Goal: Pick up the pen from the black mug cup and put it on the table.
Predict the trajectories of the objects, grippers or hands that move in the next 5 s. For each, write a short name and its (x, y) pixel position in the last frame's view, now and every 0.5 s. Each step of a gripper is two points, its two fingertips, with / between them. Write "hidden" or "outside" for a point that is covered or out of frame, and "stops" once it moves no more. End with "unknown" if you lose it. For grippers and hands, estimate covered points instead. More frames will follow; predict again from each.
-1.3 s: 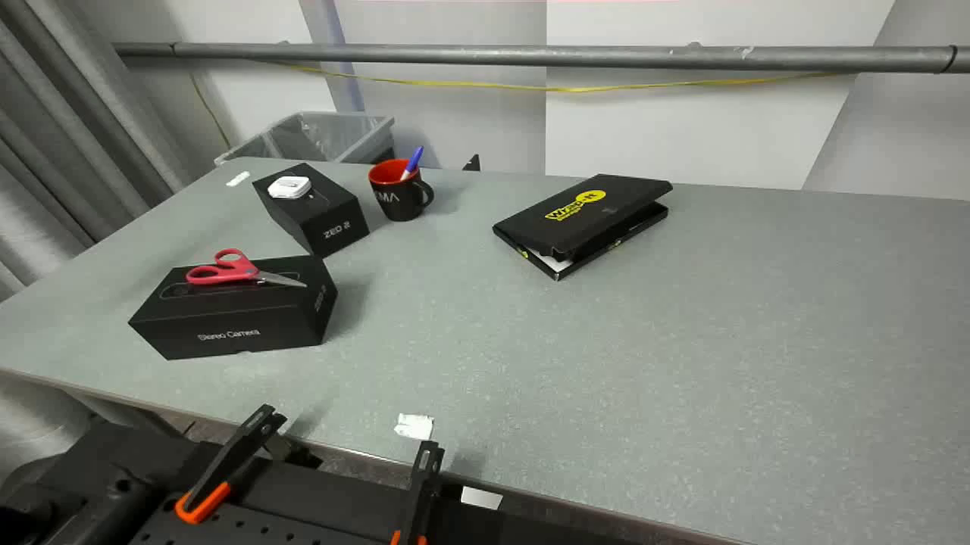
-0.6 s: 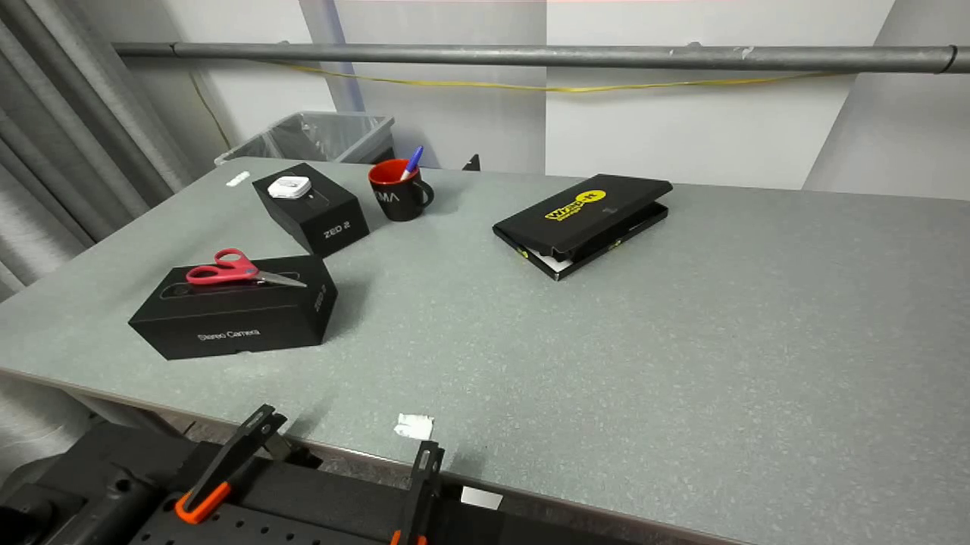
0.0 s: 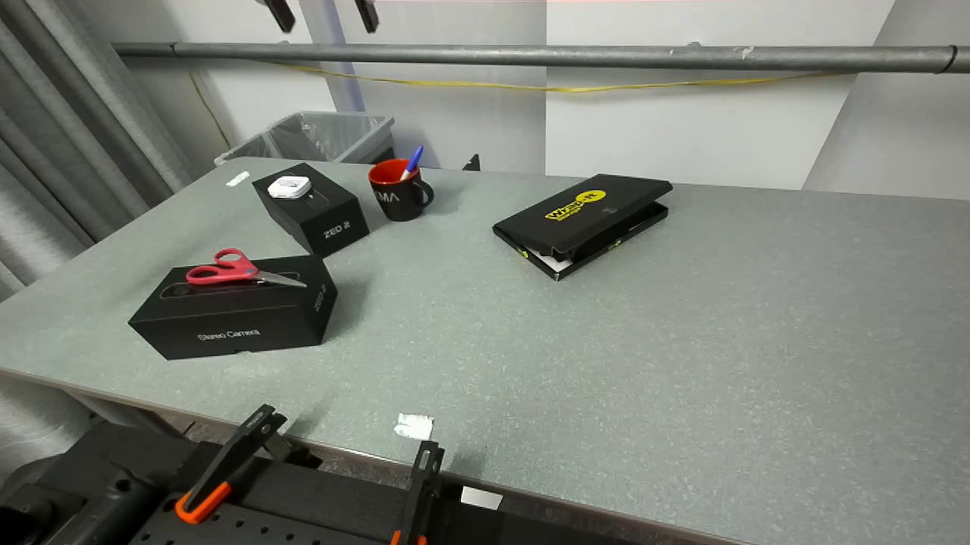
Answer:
white marker pen with blue cap: (405, 176) (405, 176) (405, 176) (405, 176) (405, 176) (405, 176) (405, 176) (404, 176) (403, 173) (401, 139) (443, 180)
gripper: (373, 27)/(297, 29) (415, 70)/(350, 69) (429, 100)/(370, 99) (438, 146)/(388, 142) (438, 148)/(390, 144) (426, 151)/(379, 147) (439, 155)/(394, 151) (429, 158)/(404, 154) (418, 148)/(412, 147) (413, 107)/(406, 105) (467, 134)/(460, 135)

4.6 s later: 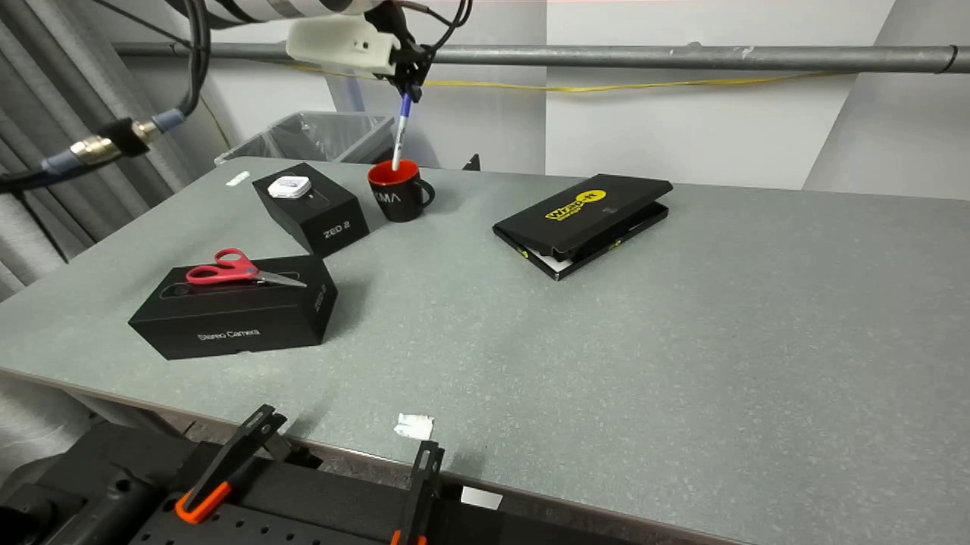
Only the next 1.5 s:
white marker pen with blue cap: (400, 130) (454, 193) (470, 223) (483, 251)
gripper: (416, 97)/(409, 96) (474, 156)/(467, 156) (467, 215)/(460, 215) (479, 198)/(454, 200)

